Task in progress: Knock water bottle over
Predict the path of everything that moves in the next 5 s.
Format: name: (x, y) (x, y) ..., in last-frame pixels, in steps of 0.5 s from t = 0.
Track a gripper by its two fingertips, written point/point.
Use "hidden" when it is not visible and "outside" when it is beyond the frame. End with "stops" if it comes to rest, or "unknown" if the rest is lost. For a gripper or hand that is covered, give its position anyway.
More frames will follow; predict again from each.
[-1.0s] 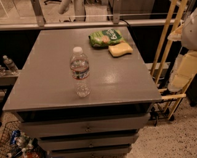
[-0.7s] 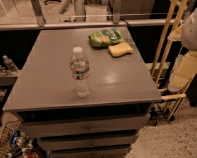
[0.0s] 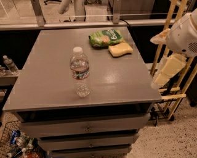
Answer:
clear plastic water bottle: (81, 73) (81, 73) (81, 73) (81, 73) (81, 73) (81, 73) (81, 73) (80, 72) (80, 71) (80, 69) (81, 64)
robot gripper: (154, 87)/(151, 40) (138, 86)/(134, 43) (129, 86)/(125, 44) (124, 86)/(120, 44) (118, 88)/(114, 47) (105, 91)/(102, 51) (93, 92)/(91, 52) (85, 88)/(84, 53) (77, 78)/(79, 59) (77, 75)/(79, 58) (79, 69)/(78, 53)

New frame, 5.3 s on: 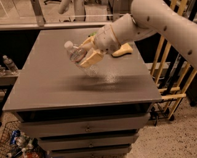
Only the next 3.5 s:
clear plastic water bottle: (81, 60) (73, 70) (71, 75) (71, 76) (71, 76) (71, 76) (72, 78) (74, 79)
robot gripper: (80, 65)/(78, 50) (73, 77)/(68, 63) (72, 83)/(64, 70) (73, 85)/(64, 71) (73, 85)/(64, 71) (77, 89)/(61, 67) (84, 90)/(65, 65) (95, 89)/(76, 62)

